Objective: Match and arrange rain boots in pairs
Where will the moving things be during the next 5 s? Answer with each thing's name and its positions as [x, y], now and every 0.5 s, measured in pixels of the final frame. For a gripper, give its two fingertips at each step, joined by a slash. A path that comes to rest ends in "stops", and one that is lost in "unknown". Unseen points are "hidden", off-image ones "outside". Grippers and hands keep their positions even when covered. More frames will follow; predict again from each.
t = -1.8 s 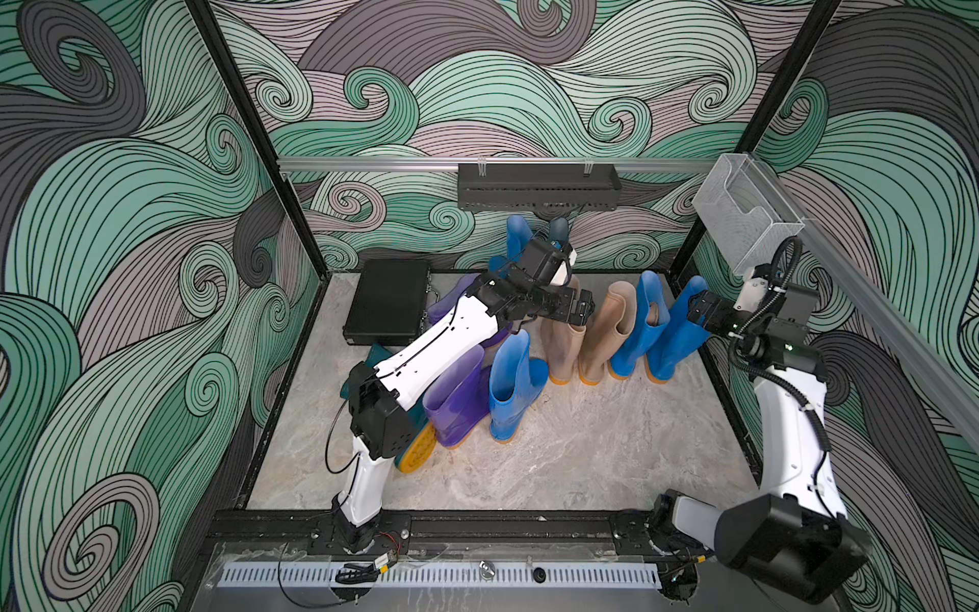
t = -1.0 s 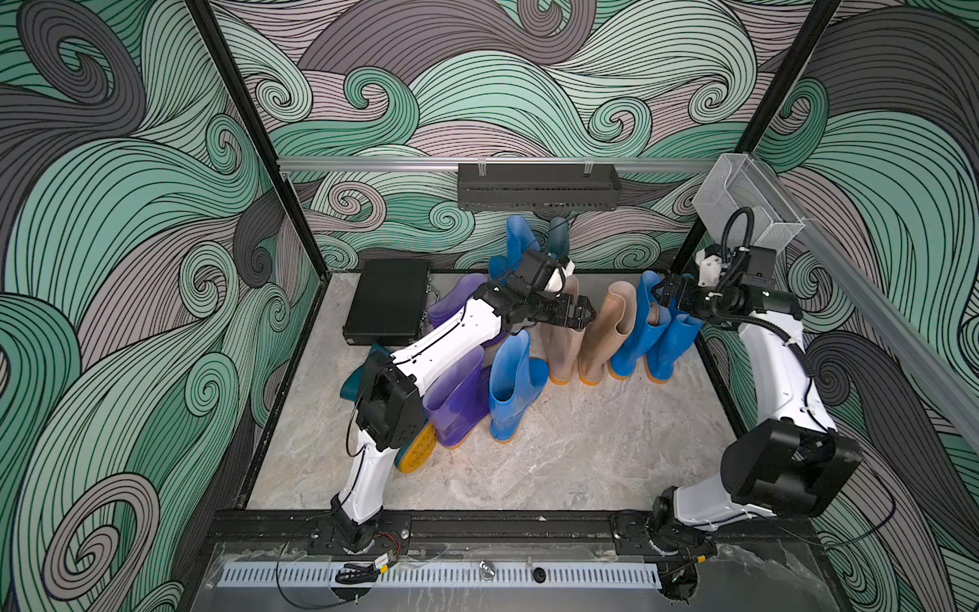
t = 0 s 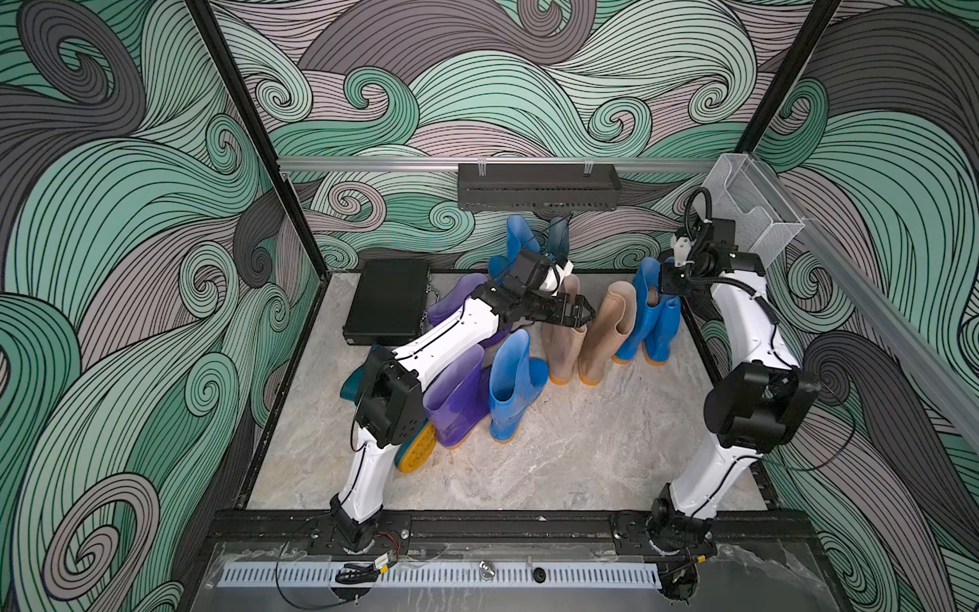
dark blue rain boot: [638, 312] [632, 292] stops
dark blue rain boot: [662, 317] [663, 300] [670, 298] stops
robot's left gripper: [562, 311]/[594, 315] [563, 311]/[594, 314] [554, 304]/[587, 310] [517, 301]/[546, 302] [536, 313]/[563, 313] [548, 318]/[577, 319] [549, 323]/[578, 323] [553, 327]/[582, 326] [504, 299]/[536, 301] [495, 289]/[530, 294] [496, 267]/[530, 275]
robot's right gripper: [662, 284]/[664, 284] [649, 260]/[676, 261] [638, 267]/[678, 273] [602, 302]/[639, 313] [580, 296]/[613, 307] [576, 294]/[611, 304] [584, 293]/[617, 306] [578, 302]/[598, 307] [599, 296]/[602, 296] stops

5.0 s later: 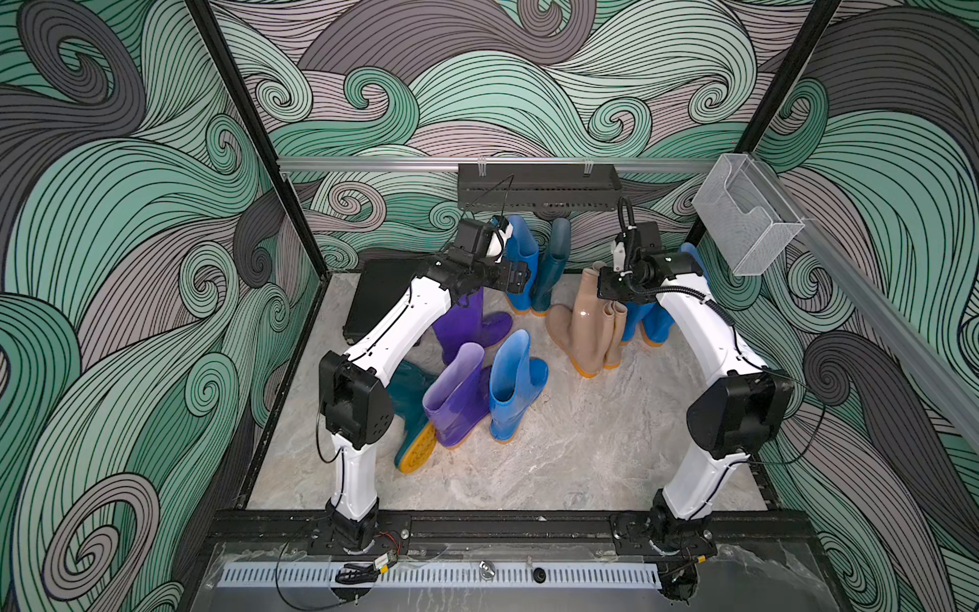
beige rain boot: [581, 326] [581, 326] [581, 326] [581, 326] [579, 321] [566, 295] stops
beige rain boot: [610, 321] [612, 321] [612, 321] [612, 321] [608, 316] [595, 289] [599, 289] stops
light blue rain boot: [516, 384] [516, 384] [516, 384] [516, 384] [516, 384] [516, 384] [516, 384] [516, 384] [516, 384] [526, 375] [543, 359]
light blue rain boot: [517, 265] [517, 265] [520, 265] [520, 263] [493, 265] stops
teal rain boot: [551, 263] [551, 263] [552, 263] [543, 266] [513, 279] [508, 280] [515, 281] stops
robot's left gripper: [496, 267]/[530, 275] [528, 260]/[560, 273] [534, 261]/[566, 272] [535, 261]/[536, 262] [484, 263]/[485, 264] [488, 268]/[489, 268] [482, 265]/[510, 270] [462, 247]/[499, 254] [427, 275]/[465, 281] [452, 256]/[486, 262] [466, 259]/[499, 263]
robot's right gripper: [602, 290]/[604, 291] [599, 291]/[606, 292] [595, 292]/[605, 293] [598, 292]/[601, 293] [596, 286]/[598, 286] [583, 257]/[591, 260] [579, 248]/[607, 255] [560, 300]/[593, 301] [504, 356]/[532, 350] [533, 361]/[534, 361] [557, 341]/[558, 340]

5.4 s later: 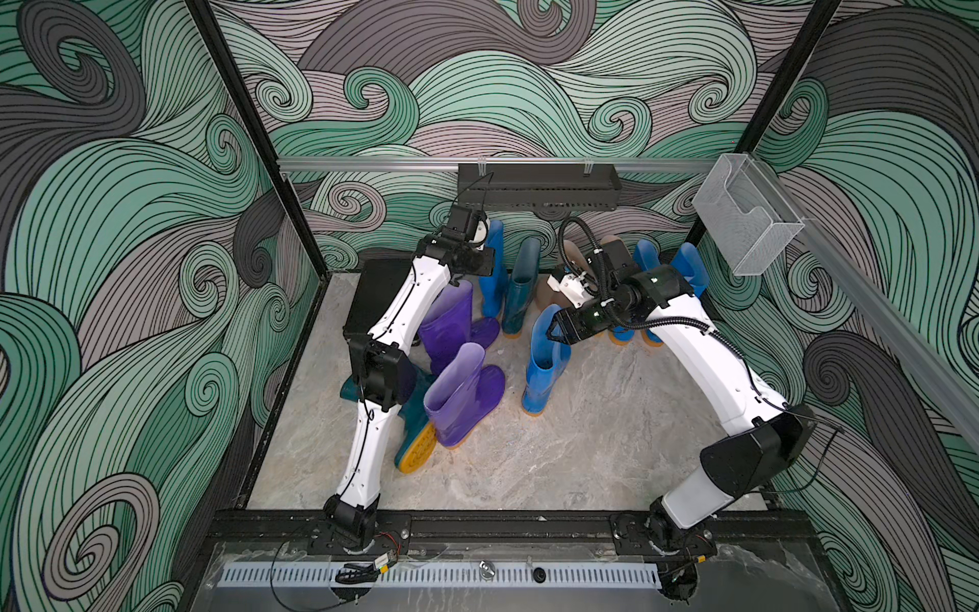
light blue rain boot: [491, 269] [486, 263] [463, 233] [480, 248] [479, 257] [567, 245] [631, 290] [628, 348] [599, 354] [581, 348] [579, 351]
robot's left gripper: [485, 263]/[492, 264] [485, 242]/[486, 242] [470, 196]/[471, 196] [484, 203]/[486, 203] [493, 210]/[503, 211] [460, 235]/[500, 246] [513, 297]/[547, 306] [538, 321]/[538, 321] [521, 332]/[522, 332] [536, 328]/[536, 328] [522, 326]/[541, 315]
robot's right gripper: [548, 336]/[566, 329] [554, 319]/[582, 303] [504, 285]/[538, 263] [487, 261]/[517, 243] [491, 259]/[493, 258] [561, 255]/[563, 255] [646, 306]/[649, 305] [633, 370]/[636, 369] [603, 374]/[605, 374] [581, 359]/[584, 359] [565, 353]/[594, 353]

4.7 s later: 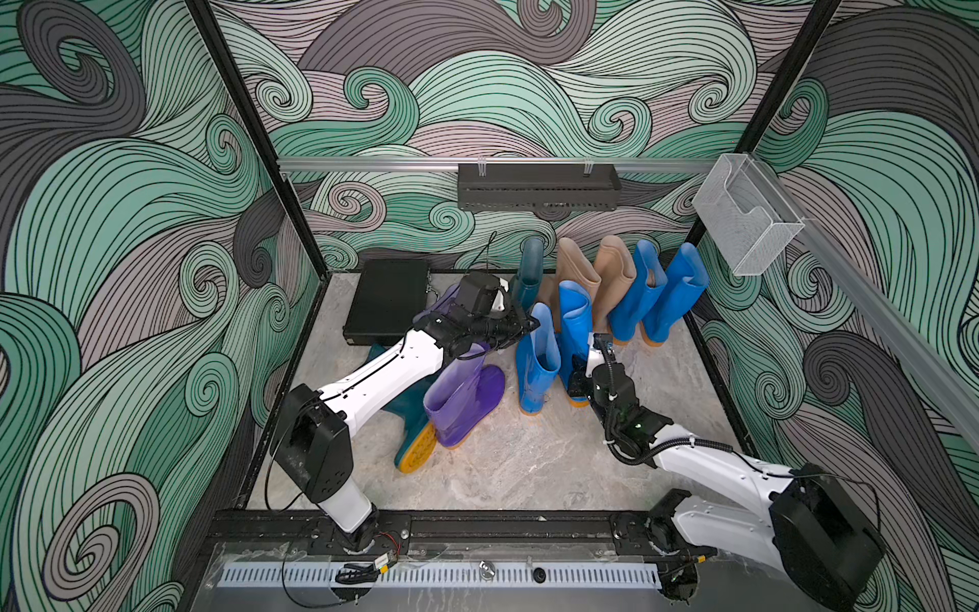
teal rain boot with yellow sole: [395, 404] [395, 404] [395, 404] [395, 404] [395, 404] [395, 404] [398, 404] [400, 404] [396, 368] [383, 309] [388, 268]
robot's left gripper: [535, 327]/[539, 323] [515, 311]/[539, 304] [456, 294]/[483, 288] [410, 308]/[445, 313] [389, 318]/[425, 324] [335, 400]/[365, 375] [361, 409]/[380, 380] [370, 395]/[375, 387] [365, 348]/[366, 348] [351, 279]/[351, 279] [381, 234]/[381, 234]
robot's right gripper: [572, 357]/[578, 357] [570, 351]/[602, 353] [580, 354]/[586, 356] [574, 342]/[603, 349] [551, 291]/[589, 291] [522, 294]/[560, 290] [530, 306]/[567, 301] [531, 305]/[568, 301] [537, 310]/[572, 307] [519, 313]/[551, 303] [493, 275]/[523, 251]

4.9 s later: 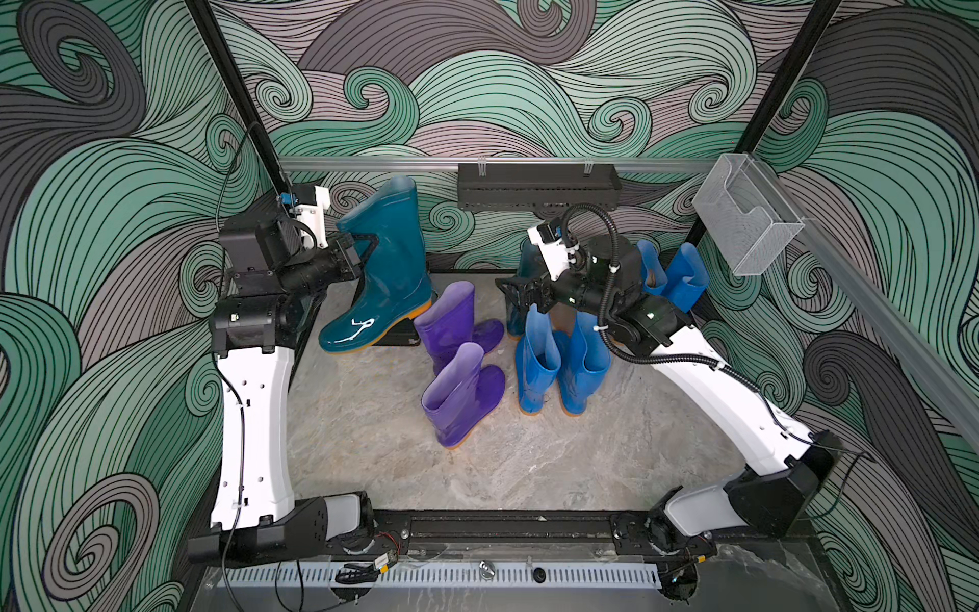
light blue rain boot: [583, 361] [583, 361] [583, 361] [583, 361] [583, 361] [583, 361] [583, 361] [582, 361] [581, 361] [573, 360] [562, 359]
teal rain boot: [523, 285] [523, 285] [523, 285] [523, 285] [523, 285] [523, 285] [523, 285] [523, 285] [512, 285] stops
teal rain boot with yellow sole: [382, 271] [420, 252] [439, 249] [449, 251] [481, 244] [556, 203] [593, 223] [608, 236] [587, 239] [552, 243] [544, 240]
robot's left gripper: [376, 238]/[377, 238] [406, 216]/[406, 216] [430, 220]/[430, 219] [443, 218]/[443, 218] [428, 209]/[453, 203] [460, 223]/[497, 227] [506, 272]/[539, 278] [515, 272]/[547, 274] [511, 272]/[512, 272] [481, 271]/[483, 271] [482, 259]/[516, 258]
robot's right gripper: [498, 281]/[528, 257] [455, 256]/[475, 233] [461, 245]/[467, 224] [467, 246]/[467, 238] [488, 243]/[489, 242] [572, 209]/[575, 208] [618, 231]/[621, 230] [611, 246]/[615, 245] [589, 251]/[592, 250] [555, 250]/[558, 248] [552, 247]/[555, 246]

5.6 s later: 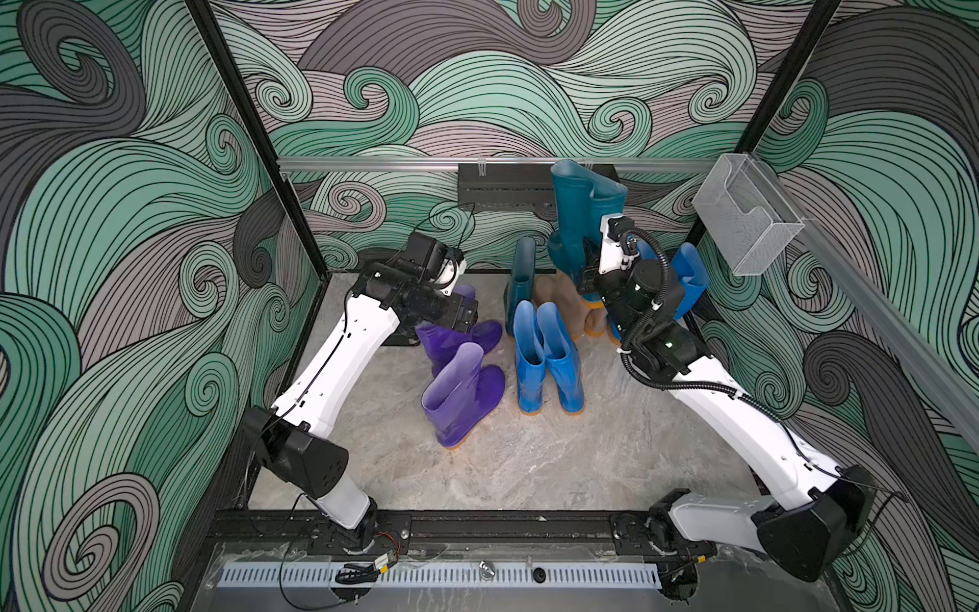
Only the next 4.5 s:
light blue rain boot: [560, 358] [585, 361] [580, 361] [580, 361] [580, 361] [580, 361] [580, 361] [578, 362] [569, 364] [561, 366]
teal rain boot: [520, 285] [522, 285] [522, 285] [522, 285] [522, 285] [518, 286] [497, 291] [488, 287] stops
teal rain boot with yellow sole: [583, 228] [589, 227] [578, 234] [576, 232] [576, 230] [577, 220] [546, 216] [522, 239] [516, 254] [511, 268]
purple rain boot: [456, 330] [451, 337] [411, 384] [423, 375] stops
robot's left gripper: [438, 309]/[475, 319] [440, 334]/[441, 334] [402, 351]/[425, 356] [450, 278]/[492, 289] [507, 271]/[540, 280] [516, 269]/[517, 269] [485, 269]/[487, 269] stops
robot's right gripper: [585, 239]/[589, 238] [592, 240]/[596, 240] [581, 244]/[585, 244] [577, 242]/[581, 241] [580, 240]/[583, 240] [585, 226]/[588, 225] [547, 227]/[551, 226] [524, 241]/[527, 240] [519, 255]/[521, 255] [506, 258]/[531, 257]

